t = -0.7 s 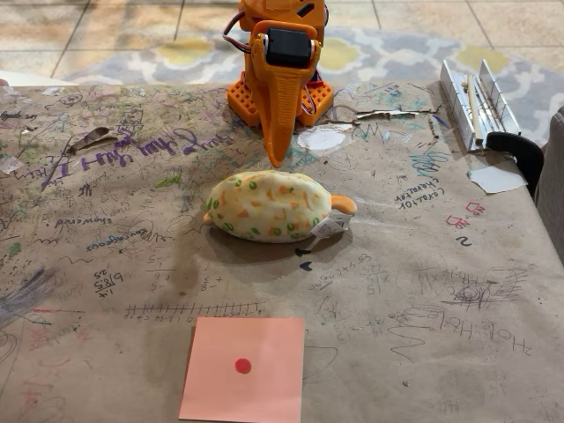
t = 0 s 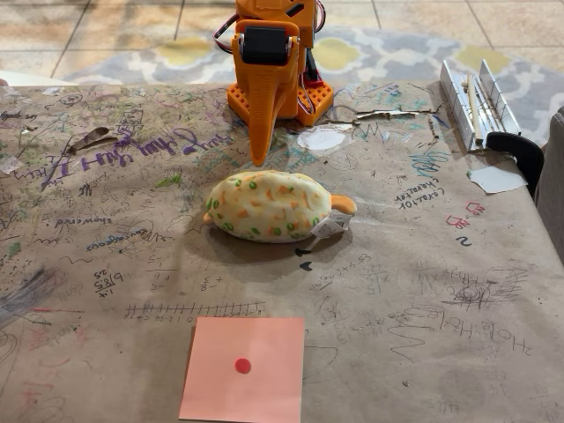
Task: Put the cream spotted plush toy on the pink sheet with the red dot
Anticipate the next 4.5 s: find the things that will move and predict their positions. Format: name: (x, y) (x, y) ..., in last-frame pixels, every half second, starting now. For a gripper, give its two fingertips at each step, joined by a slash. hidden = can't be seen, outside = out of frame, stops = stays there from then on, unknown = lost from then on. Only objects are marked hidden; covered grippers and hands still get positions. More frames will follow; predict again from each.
cream spotted plush toy: (273, 206) (273, 206) (273, 206) (274, 209) (276, 211) hidden hidden hidden hidden (459, 348)
orange robot gripper: (259, 162)/(258, 166) (248, 150)/(276, 152) (237, 138)/(293, 138) (227, 178)/(298, 171) (239, 205)/(287, 197) outside outside outside outside outside

